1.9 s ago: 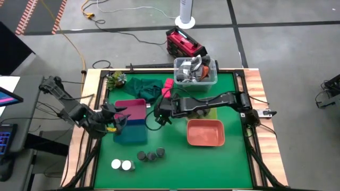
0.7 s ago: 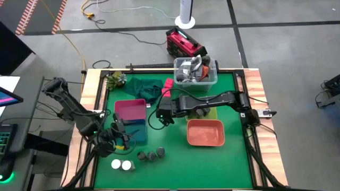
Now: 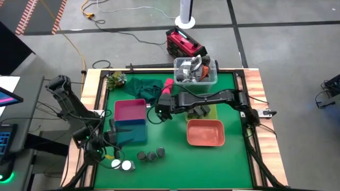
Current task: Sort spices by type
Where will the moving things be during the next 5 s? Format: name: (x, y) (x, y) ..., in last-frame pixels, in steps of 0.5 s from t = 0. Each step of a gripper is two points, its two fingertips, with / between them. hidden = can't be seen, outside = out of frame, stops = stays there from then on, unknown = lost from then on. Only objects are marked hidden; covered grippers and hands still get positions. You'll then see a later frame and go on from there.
robot's left gripper: (133, 131)/(134, 139) (132, 133)/(133, 140) (134, 133)/(135, 141) (135, 159)/(131, 167) (123, 159)/(119, 167) (134, 143)/(131, 152) (138, 141)/(136, 149) (131, 138)/(128, 146) (132, 133)/(130, 141) (135, 134)/(134, 142) (131, 134)/(128, 142)
robot's right gripper: (163, 111)/(173, 102) (158, 109)/(167, 101) (158, 113)/(167, 105) (158, 112)/(166, 105) (163, 113)/(169, 108) (167, 116)/(172, 110) (166, 116)/(172, 110) (167, 118)/(173, 112) (168, 117)/(171, 113) (167, 114)/(168, 113) (170, 113)/(171, 112)

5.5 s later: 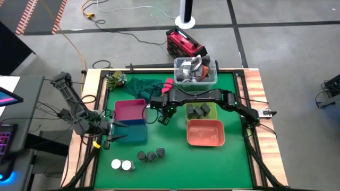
robot's left gripper: (129, 128)/(128, 135) (123, 141)/(119, 149) (128, 128)/(127, 136) (128, 129)/(127, 137) (129, 127)/(129, 135) (130, 126)/(129, 133) (130, 126)/(129, 133) (130, 126)/(129, 133) (132, 129)/(131, 137) (129, 125)/(129, 133) (128, 124)/(127, 131)
robot's right gripper: (167, 114)/(169, 110) (155, 115)/(160, 107) (164, 114)/(170, 106) (166, 114)/(173, 106) (163, 110)/(170, 103) (160, 110)/(168, 104) (158, 108)/(166, 102) (161, 110)/(168, 103) (159, 108)/(167, 102) stops

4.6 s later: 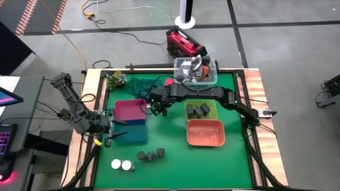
robot's right gripper: (159, 107)/(167, 101) (160, 108)/(168, 102) (163, 112)/(169, 106) (166, 110)/(169, 107) (174, 112)/(178, 108) (191, 114)/(195, 110) (212, 108)/(217, 105) (207, 105)/(212, 102) (211, 105)/(216, 102) (207, 108)/(212, 105) (206, 108)/(213, 105)

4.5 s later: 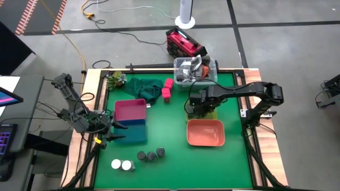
robot's left gripper: (128, 129)/(126, 136) (128, 129)/(126, 136) (128, 129)/(126, 136) (128, 128)/(126, 136) (129, 124)/(128, 131) (131, 123)/(131, 131) (128, 137)/(125, 145) (128, 135)/(126, 144) (129, 131)/(128, 139) (130, 122)/(130, 130) (126, 108)/(129, 116)
robot's right gripper: (207, 108)/(212, 105) (206, 108)/(213, 105) (209, 107)/(216, 103) (177, 106)/(183, 102) (157, 102)/(163, 96) (157, 113)/(162, 106) (158, 113)/(164, 106) (161, 105)/(167, 98) (159, 108)/(165, 101) (161, 112)/(167, 105) (163, 110)/(167, 102)

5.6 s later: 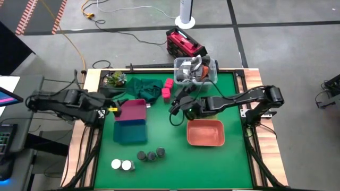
white-lidded spice jar: (118, 164) (118, 164) (118, 164) (118, 164) (118, 164) (118, 164) (118, 164) hidden hidden (118, 149) (118, 134)
robot's left gripper: (125, 93)/(129, 99) (130, 123)/(129, 131) (117, 150)/(116, 158) (112, 156)/(112, 165) (115, 159)/(115, 168) (118, 157)/(118, 167) (118, 156)/(118, 170) (118, 156)/(118, 170) (116, 158)/(115, 166) (113, 146)/(114, 153) (116, 121)/(117, 129)
robot's right gripper: (169, 96)/(175, 88) (172, 98)/(178, 90) (176, 100)/(182, 93) (175, 101)/(181, 93) stops

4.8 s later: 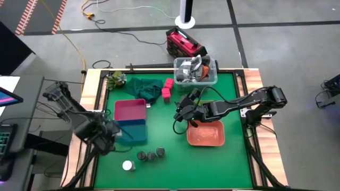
white-lidded spice jar: (118, 134) hidden hidden hidden hidden (120, 110) stops
white-lidded spice jar: (129, 166) (129, 166) (129, 166) (129, 166) (129, 166) (129, 166) (129, 166) hidden hidden hidden (128, 137)
robot's left gripper: (112, 129)/(114, 136) (118, 108)/(120, 115) (118, 106)/(119, 112) (118, 105)/(119, 114) (121, 99)/(123, 109) (126, 137)/(124, 149) (126, 156)/(123, 169) (128, 158)/(127, 171) (129, 159)/(128, 172) (129, 162)/(129, 170) (127, 150)/(127, 158)

